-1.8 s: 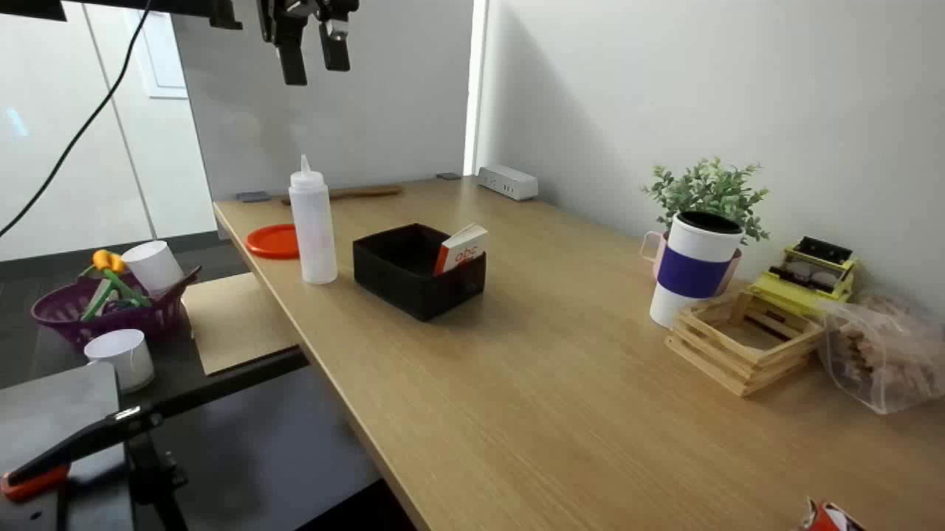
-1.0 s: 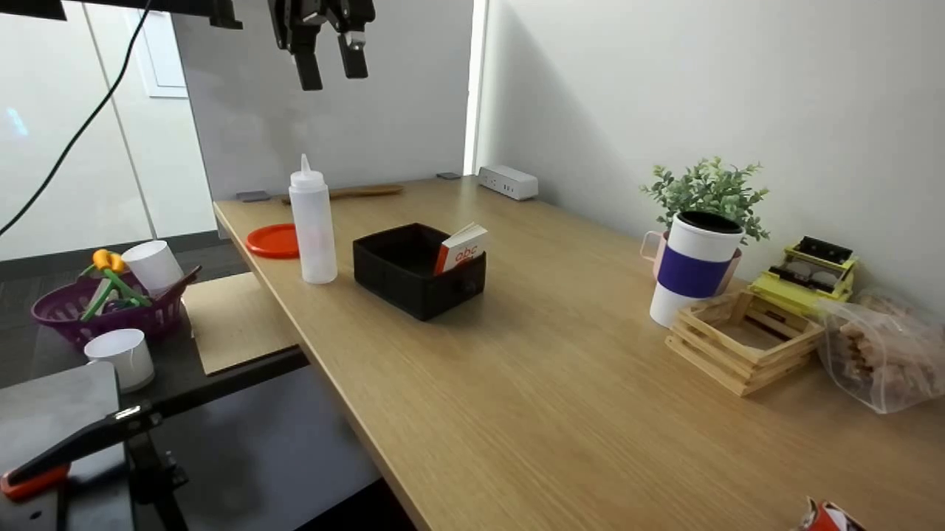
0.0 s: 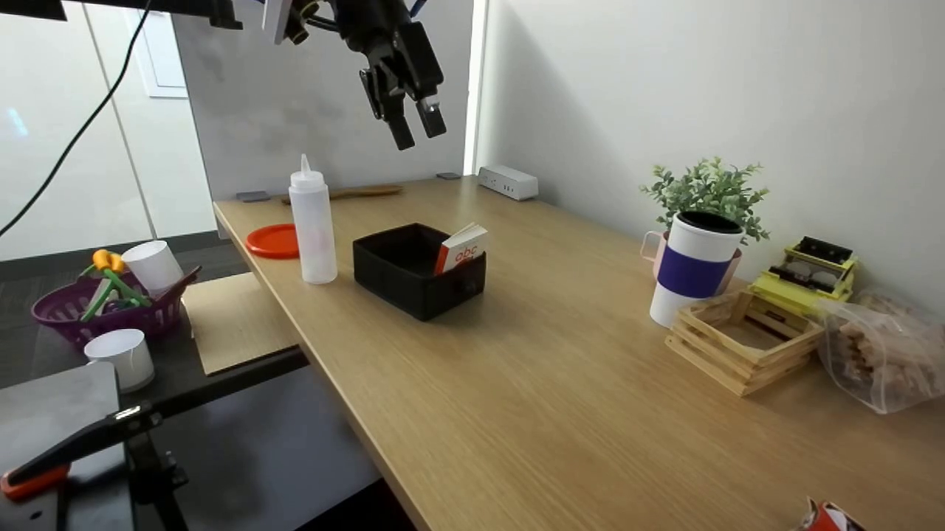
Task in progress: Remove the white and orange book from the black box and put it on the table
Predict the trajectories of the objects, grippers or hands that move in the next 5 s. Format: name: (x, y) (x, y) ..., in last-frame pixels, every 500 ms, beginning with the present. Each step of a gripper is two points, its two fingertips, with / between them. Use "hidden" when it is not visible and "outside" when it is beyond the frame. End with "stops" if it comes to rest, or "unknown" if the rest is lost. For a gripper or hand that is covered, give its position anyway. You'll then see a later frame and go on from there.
gripper: (437, 134)/(407, 146) (473, 139)/(425, 149) (495, 172)/(436, 173) (490, 178)/(433, 177) (474, 192)/(417, 184) (477, 190)/(415, 182) (487, 207)/(425, 197) (490, 207)/(430, 194) (493, 216)/(436, 200) (477, 232)/(424, 210) (480, 242)/(422, 221)

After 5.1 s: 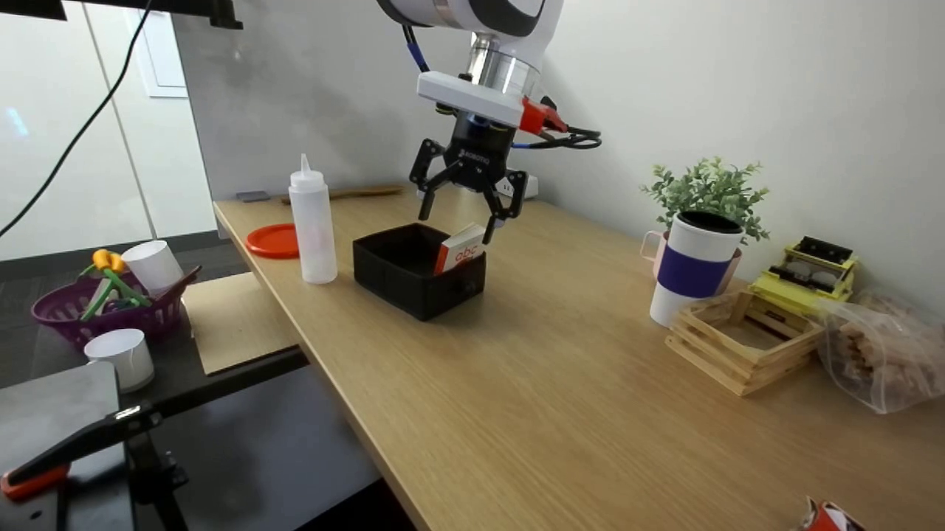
gripper: (484, 243)/(426, 222) (493, 242)/(438, 224) (494, 250)/(440, 230) (483, 248)/(430, 224) (470, 247)/(417, 219) (474, 253)/(420, 225) (487, 256)/(431, 228) (491, 258)/(437, 232) (489, 261)/(442, 238) (474, 260)/(455, 250) (455, 249)/(447, 245)

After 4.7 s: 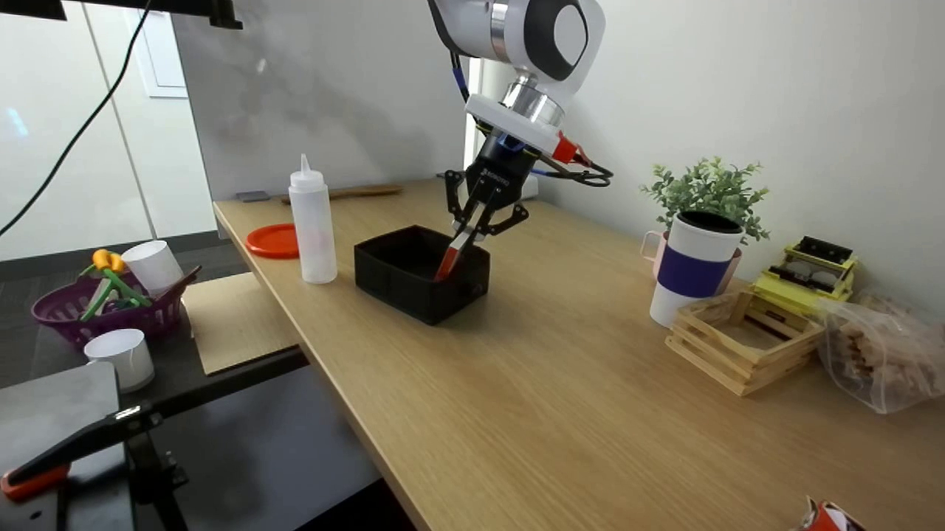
white and orange book: (450, 264) (436, 250) (423, 231) (423, 204) (438, 197) (440, 198) (451, 202) (479, 213) (483, 230) (483, 245) (483, 259)
gripper: (463, 255)/(455, 251) (447, 244)/(439, 239) (437, 222)/(429, 218) (432, 189)/(424, 185) (453, 182)/(445, 179) (453, 183)/(444, 180) (457, 187)/(449, 184) (489, 199)/(481, 195) (494, 215)/(487, 212) (486, 240)/(479, 237) (491, 250)/(484, 247)

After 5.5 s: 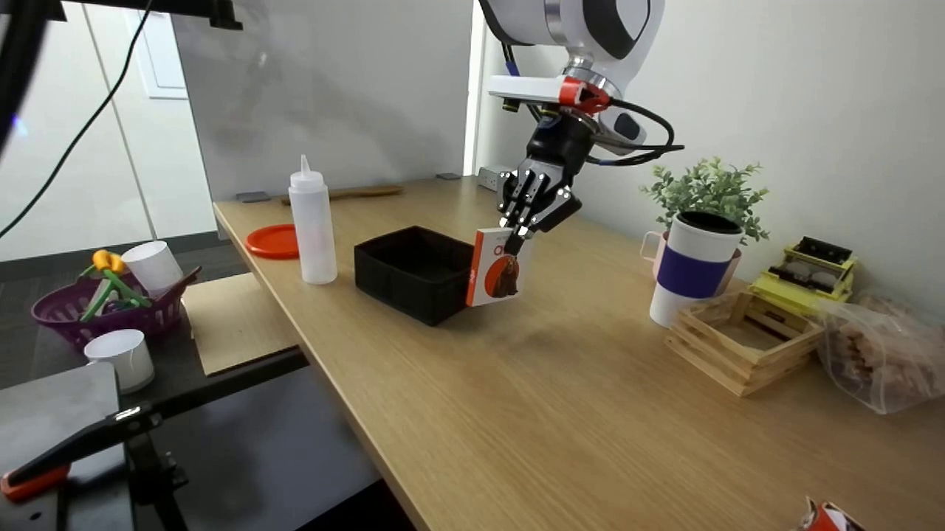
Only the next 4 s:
white and orange book: (498, 267) (505, 263) (503, 271) (503, 278) (509, 287) stops
gripper: (508, 255)/(501, 251) (518, 252)/(510, 248) (517, 261)/(510, 257) (518, 267)/(510, 263) (532, 268)/(500, 251) (549, 256)/(502, 233) (545, 204)/(502, 189) (518, 166)/(481, 158) (515, 167)/(478, 160)

